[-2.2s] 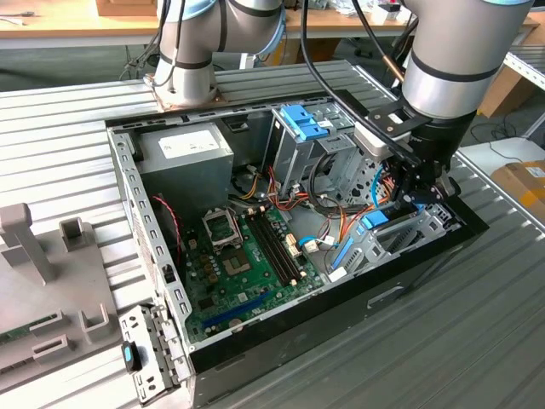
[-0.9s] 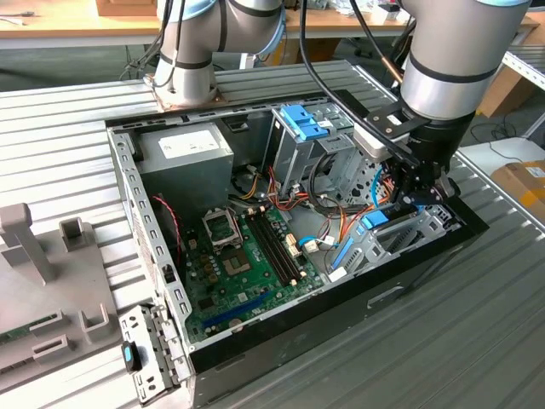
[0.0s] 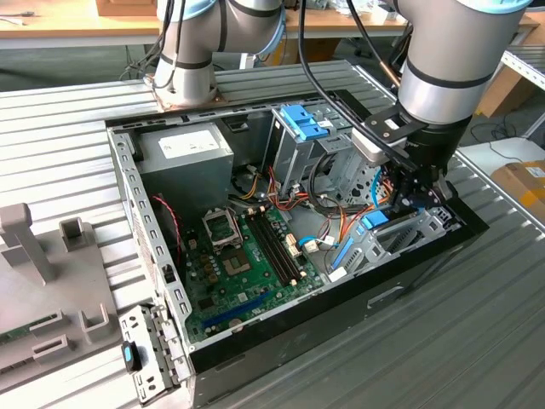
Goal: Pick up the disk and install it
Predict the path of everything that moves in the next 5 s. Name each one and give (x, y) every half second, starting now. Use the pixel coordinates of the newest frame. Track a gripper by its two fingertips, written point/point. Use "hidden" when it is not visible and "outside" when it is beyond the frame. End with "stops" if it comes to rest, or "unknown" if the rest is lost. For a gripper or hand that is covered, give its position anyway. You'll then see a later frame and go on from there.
gripper: (397, 200)/(400, 203) (397, 201)/(399, 204) (396, 201)/(399, 204) (395, 199)/(401, 206) (400, 191)/(407, 198) (405, 185)/(412, 192) (408, 181)/(415, 188) (406, 182)/(413, 189) (400, 184)/(407, 191) (398, 185)/(405, 192) (392, 185)/(399, 192)

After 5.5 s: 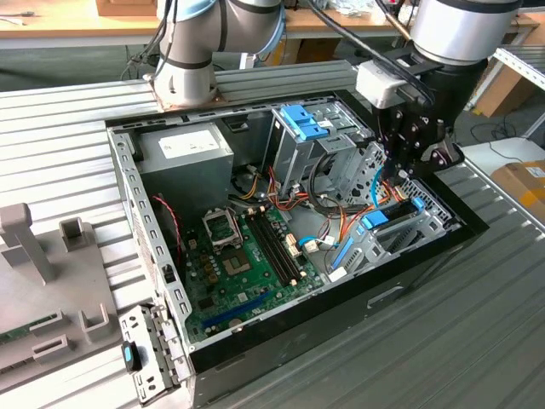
gripper: (389, 173)/(396, 180) (388, 164)/(394, 171) (390, 161)/(397, 168) (391, 161)/(397, 168) (392, 161)/(399, 168) (393, 161)/(400, 168) (395, 160)/(402, 167) stops

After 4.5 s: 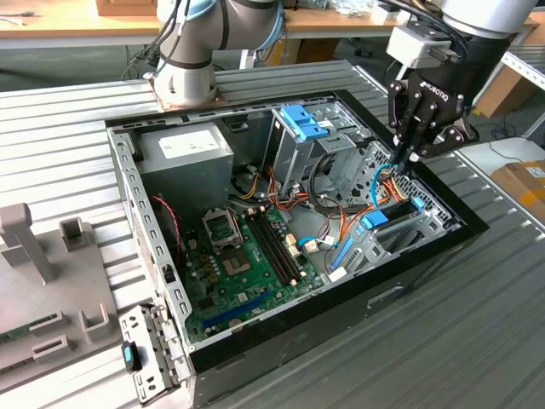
gripper: (396, 162)/(403, 168) (396, 164)/(403, 170) (398, 167)/(400, 168) (399, 167)/(400, 169) (396, 165)/(403, 171) (398, 160)/(407, 168) (399, 162)/(407, 170) (396, 165)/(405, 173) (396, 166)/(404, 174) (399, 168)/(402, 171) (402, 178)/(405, 181)

